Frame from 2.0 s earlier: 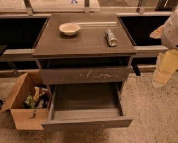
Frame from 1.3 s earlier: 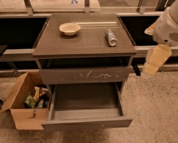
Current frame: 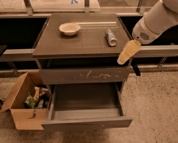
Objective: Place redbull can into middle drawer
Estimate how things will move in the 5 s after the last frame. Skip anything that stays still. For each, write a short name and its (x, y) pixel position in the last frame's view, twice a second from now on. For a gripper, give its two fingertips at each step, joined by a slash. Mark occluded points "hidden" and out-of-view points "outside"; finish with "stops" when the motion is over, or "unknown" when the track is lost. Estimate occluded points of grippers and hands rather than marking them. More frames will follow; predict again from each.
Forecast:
robot gripper with yellow fingers: (120, 63)/(133, 35) (121, 53)/(137, 34) (115, 46)/(133, 33) (110, 43)/(129, 33) (107, 42)/(128, 33) (103, 41)/(126, 33) (98, 39)/(124, 33) (101, 40)/(121, 35) (103, 41)/(117, 37) (105, 41)/(115, 37) (107, 40)/(116, 36)

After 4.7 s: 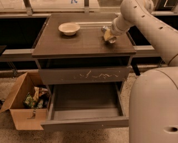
silver redbull can: (109, 35) (111, 35) (113, 35) (112, 37) (111, 50) (107, 63) (105, 70) (100, 87) (96, 99) (94, 105) (95, 104)
robot gripper with yellow fingers: (105, 40)/(115, 36) (108, 40)/(117, 36) (111, 41)/(119, 36) (111, 44)/(118, 37) (111, 58)/(117, 49) (110, 72)/(115, 61) (108, 78)/(112, 67) (102, 96)/(107, 86) (98, 106)/(102, 98) (96, 111)/(100, 103) (95, 109)/(100, 103)

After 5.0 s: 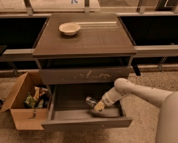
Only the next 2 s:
silver redbull can: (95, 104) (93, 104) (92, 105) (92, 106) (91, 109)
robot gripper with yellow fingers: (95, 109)/(100, 103) (94, 109)/(99, 103) (93, 110)/(98, 104) (93, 110)/(97, 103) (92, 110)/(97, 102)

